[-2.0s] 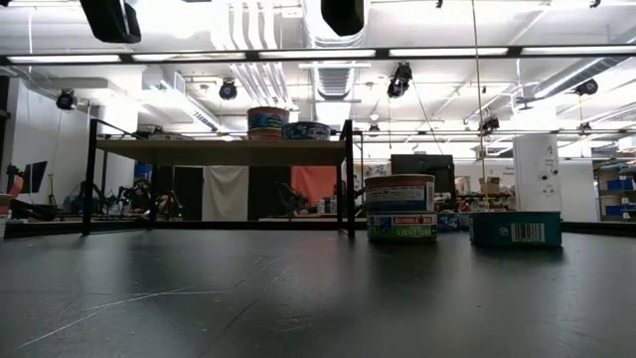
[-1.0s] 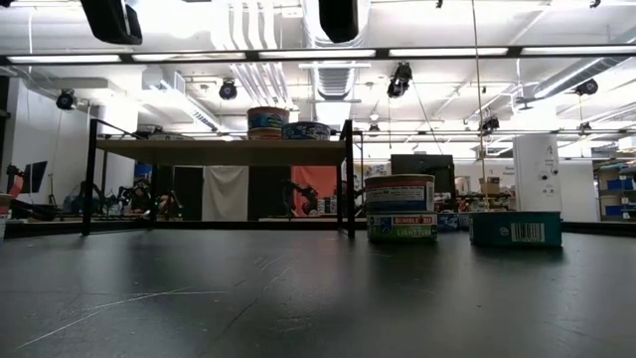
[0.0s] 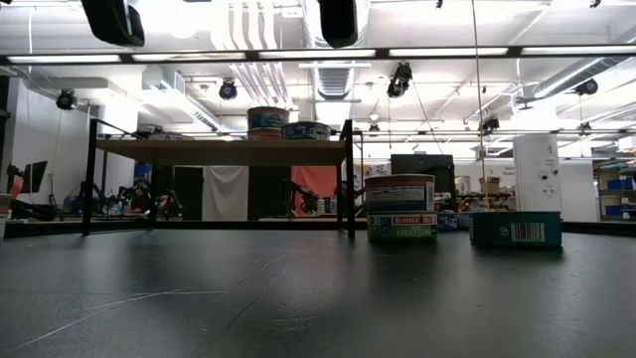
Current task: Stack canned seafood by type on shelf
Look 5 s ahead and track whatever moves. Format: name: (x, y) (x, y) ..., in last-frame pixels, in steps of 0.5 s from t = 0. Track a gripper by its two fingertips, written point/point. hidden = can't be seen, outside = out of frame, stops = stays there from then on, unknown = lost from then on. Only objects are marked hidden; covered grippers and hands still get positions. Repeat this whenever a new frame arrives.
green and white tuna can: hidden hidden hidden (268, 30) (246, 32) (251, 45) (255, 55) (255, 53) (255, 53) (256, 55) (246, 60)
left gripper: outside outside outside outside (215, 28)/(213, 1) (215, 31)/(210, 0) (217, 34)/(212, 1) (225, 43)/(227, 7) (230, 46)/(234, 16) (232, 48)/(236, 23) (227, 55)/(230, 31)
right gripper: outside outside outside (286, 28)/(290, 1) (266, 32)/(270, 4) (271, 45)/(275, 17) (274, 54)/(278, 28) (273, 53)/(277, 26) (273, 53)/(277, 26) (274, 55)/(278, 26) (276, 57)/(278, 33)

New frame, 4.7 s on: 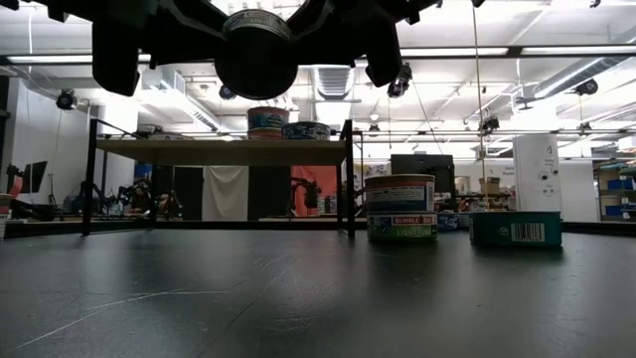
green and white tuna can: (256, 56) (239, 63) (206, 66) (171, 85) (167, 86) (162, 87) (165, 88) (162, 87) (158, 89) (169, 95) (178, 85)
left gripper: (234, 50)/(237, 26) (222, 58)/(225, 35) (192, 59)/(196, 39) (155, 76)/(162, 60) (152, 76)/(160, 60) (146, 80)/(154, 62) (152, 84)/(158, 65) (155, 84)/(156, 65) (155, 86)/(152, 67) (168, 93)/(163, 74) (175, 82)/(171, 64)
right gripper: (275, 56)/(278, 27) (276, 57)/(278, 37) (285, 66)/(286, 51) (290, 75)/(292, 61) (282, 65)/(288, 52) (308, 32)/(309, 18) (312, 54)/(314, 42) (314, 59)/(317, 47) (314, 58)/(317, 47) (313, 56)/(317, 46) (299, 47)/(303, 38)

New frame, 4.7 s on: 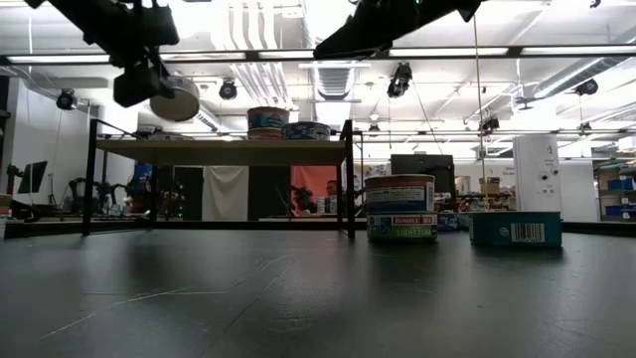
green and white tuna can: (175, 98) (181, 76) (186, 54) (190, 39) (191, 35) (208, 31) (212, 30) (220, 34) (229, 39) (220, 52) (204, 69)
left gripper: (174, 96)/(169, 77) (175, 73)/(172, 56) (176, 50)/(176, 34) (177, 35)/(178, 20) (178, 33)/(179, 16) (193, 27)/(195, 11) (195, 27)/(198, 11) (203, 33)/(206, 17) (213, 41)/(214, 24) (207, 52)/(208, 36) (193, 68)/(195, 52)
right gripper: (313, 55)/(317, 46) (290, 42)/(294, 33) (266, 29)/(271, 20) (242, 24)/(247, 12) (215, 29)/(223, 12) (210, 21)/(221, 5) (217, 28)/(231, 11) (225, 33)/(237, 15) (233, 38)/(243, 18) (240, 48)/(246, 28) (251, 59)/(255, 40)

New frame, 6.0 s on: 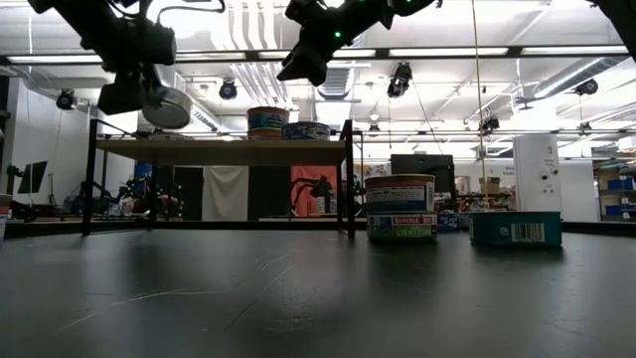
green and white tuna can: (167, 107) (161, 116) (164, 118) (166, 118) (166, 119) (167, 119) (171, 121) (176, 126) (191, 129) stops
left gripper: (159, 105)/(163, 89) (155, 114)/(159, 99) (157, 115)/(160, 100) (157, 116)/(161, 101) (156, 117)/(160, 101) (157, 118)/(159, 98) (158, 115)/(158, 95) (157, 112)/(157, 92) (162, 106)/(162, 89) (179, 95)/(182, 92) (177, 104)/(180, 101)
right gripper: (277, 79)/(281, 63) (277, 79)/(281, 63) (277, 79)/(281, 63) (277, 79)/(281, 63) (277, 79)/(281, 63) (277, 79)/(281, 63) (277, 79)/(281, 63) (277, 79)/(281, 63) (282, 84)/(286, 73) (290, 74)/(287, 68) (279, 76)/(276, 70)

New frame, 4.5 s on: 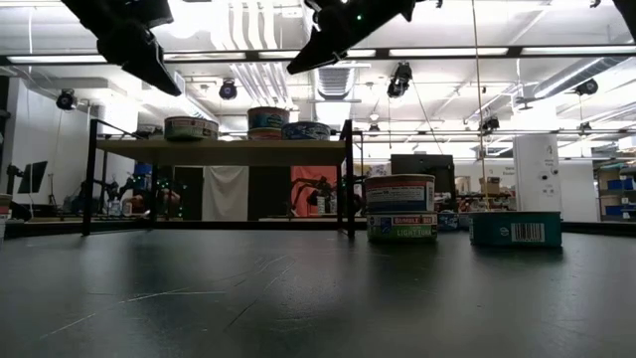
left gripper: (179, 95)/(182, 92) (177, 104)/(180, 101) (174, 113)/(178, 109) (186, 111)/(190, 107) (185, 114)/(189, 110) (181, 119)/(185, 115) (180, 120)/(184, 116) (182, 119)/(186, 115) (184, 117)/(188, 113) (188, 110)/(192, 106) (193, 97)/(197, 93)
right gripper: (290, 74)/(287, 68) (279, 76)/(276, 70) (268, 78)/(265, 72) (242, 77)/(239, 72) (218, 95)/(220, 82) (195, 117)/(203, 94) (188, 131)/(197, 102) (190, 134)/(198, 109) (193, 137)/(200, 116) (190, 134)/(202, 113) (188, 130)/(205, 109)

